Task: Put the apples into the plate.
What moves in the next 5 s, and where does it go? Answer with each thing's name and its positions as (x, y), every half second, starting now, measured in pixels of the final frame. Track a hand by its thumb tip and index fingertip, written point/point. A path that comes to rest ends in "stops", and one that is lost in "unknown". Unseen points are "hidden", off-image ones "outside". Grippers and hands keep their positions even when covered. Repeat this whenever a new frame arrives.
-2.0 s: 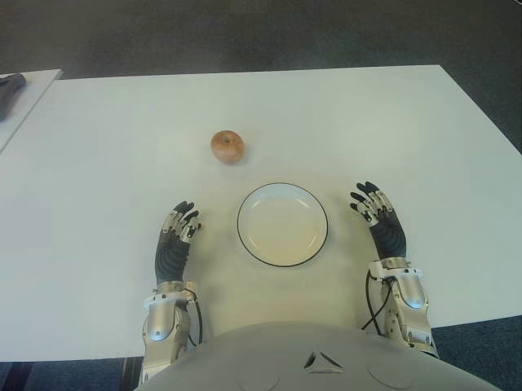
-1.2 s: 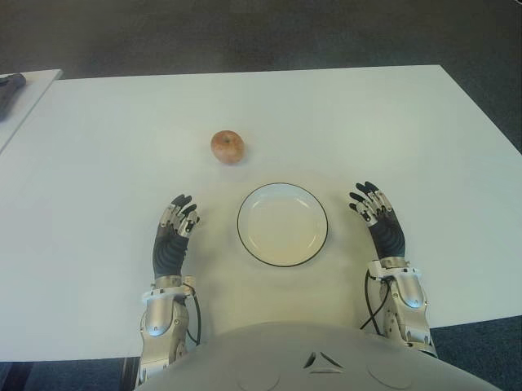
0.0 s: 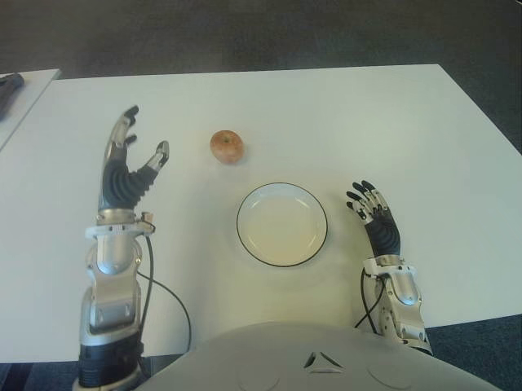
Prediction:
hand on the left: (165, 143)/(136, 108) (199, 135)/(164, 86) (215, 125)/(188, 78) (228, 122)/(207, 79) (234, 121)/(217, 82) (241, 123)/(227, 87) (245, 127)/(231, 93) (251, 135)/(237, 104) (253, 145)/(241, 115) (256, 153)/(243, 125) (257, 155)/(244, 127)
hand on the right: (355, 202)/(353, 184) (355, 201)/(353, 181) (355, 199)/(352, 179) (357, 198)/(354, 179) (358, 199)/(355, 180) (358, 200)/(356, 180) (359, 200)/(357, 180) (362, 202)/(359, 181) (367, 204)/(365, 183) (370, 206)/(368, 185) (374, 207)/(372, 186)

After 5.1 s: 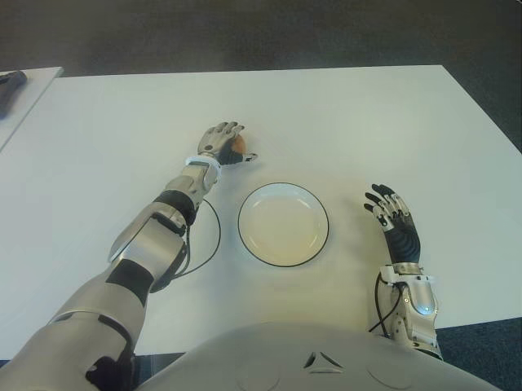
red apple: (228, 147) (228, 147) (227, 148) (225, 149) (225, 149) (223, 148) (218, 132) (216, 117) (228, 116) (245, 143) (257, 178)
hand on the left: (257, 156)/(244, 127) (257, 156)/(244, 127) (254, 158)/(240, 130) (250, 162)/(234, 135) (250, 162)/(234, 136) (250, 161)/(233, 135) (245, 145)/(228, 118) (243, 132)/(226, 102) (255, 135)/(241, 99) (274, 164)/(260, 125) (284, 202)/(275, 160)
hand on the right: (375, 207)/(373, 186) (378, 207)/(375, 185) (382, 209)/(379, 187) (388, 212)/(385, 190) (395, 210)/(391, 189) (394, 208)/(390, 187) (389, 205)/(385, 184) (385, 202)/(380, 182) (379, 197)/(375, 178) (377, 195)/(372, 176) (376, 194)/(371, 175)

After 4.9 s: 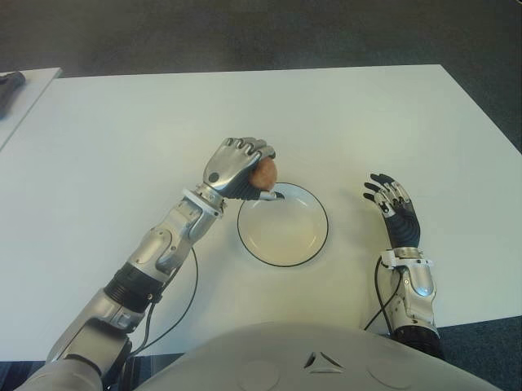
red apple: (257, 173) (259, 200) (265, 210) (272, 218) (275, 219) stops
hand on the left: (284, 196)/(274, 155) (285, 225)/(277, 183) (290, 236)/(283, 194) (298, 244)/(290, 203) (303, 245)/(293, 205) (299, 241)/(302, 195) (305, 238)/(308, 187) (309, 236)/(310, 182) (306, 227)/(305, 172) (281, 188)/(266, 133) (254, 182)/(235, 138)
hand on the right: (376, 194)/(371, 175) (374, 194)/(369, 176) (372, 195)/(367, 178) (371, 195)/(364, 179) (370, 195)/(363, 178) (369, 195)/(363, 178) (368, 194)/(362, 177) (368, 193)/(362, 176) stops

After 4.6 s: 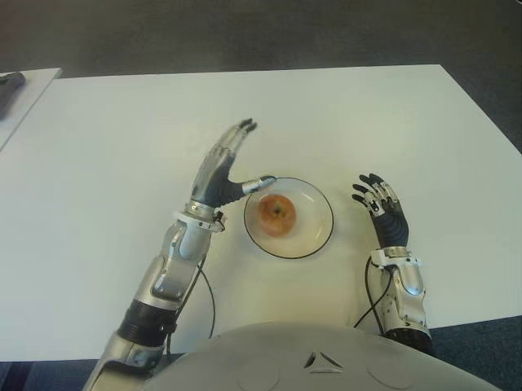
hand on the left: (275, 178)/(256, 124) (249, 183)/(230, 142) (223, 188)/(204, 160) (219, 195)/(201, 170) (215, 202)/(199, 179) (212, 209)/(197, 187) (215, 213)/(198, 192) (218, 218)/(199, 196) (216, 220)/(197, 198) stops
hand on the right: (366, 194)/(360, 177) (364, 195)/(358, 177) (361, 195)/(355, 177) (359, 195)/(353, 174) (357, 194)/(352, 172) (355, 194)/(351, 170) (355, 196)/(351, 172) (354, 198)/(351, 174) stops

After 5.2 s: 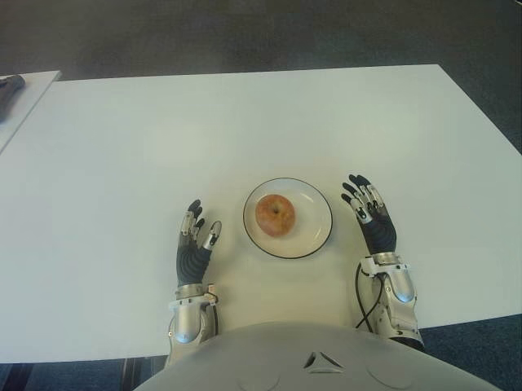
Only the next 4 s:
hand on the left: (219, 222)/(198, 200) (218, 222)/(198, 201) (216, 222)/(197, 201) (213, 222)/(195, 202) (210, 222)/(193, 201) stops
hand on the right: (352, 200)/(350, 176) (355, 199)/(353, 175) (356, 199)/(356, 173) (356, 201)/(354, 174) (357, 204)/(355, 178) (360, 210)/(358, 184) (362, 213)/(360, 188) stops

